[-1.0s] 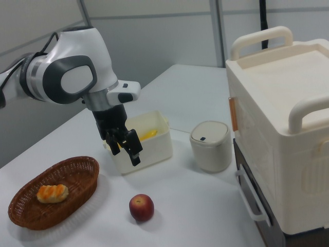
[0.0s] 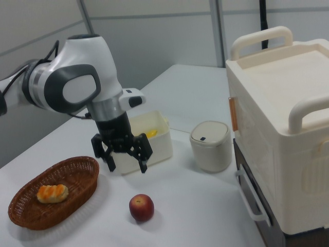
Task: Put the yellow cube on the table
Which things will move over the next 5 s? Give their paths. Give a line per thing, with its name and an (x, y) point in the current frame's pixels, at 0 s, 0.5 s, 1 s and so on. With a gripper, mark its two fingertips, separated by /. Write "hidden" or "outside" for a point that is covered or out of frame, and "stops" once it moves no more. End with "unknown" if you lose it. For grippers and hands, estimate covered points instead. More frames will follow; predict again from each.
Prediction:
yellow cube: hidden hidden hidden hidden hidden hidden hidden hidden hidden (163, 195) (181, 204)
gripper: (145, 172)/(116, 171) (145, 207)/(110, 211) (161, 234)/(125, 234) outside outside outside outside outside (196, 218)/(180, 213) (165, 190)/(147, 184) (149, 165)/(133, 157)

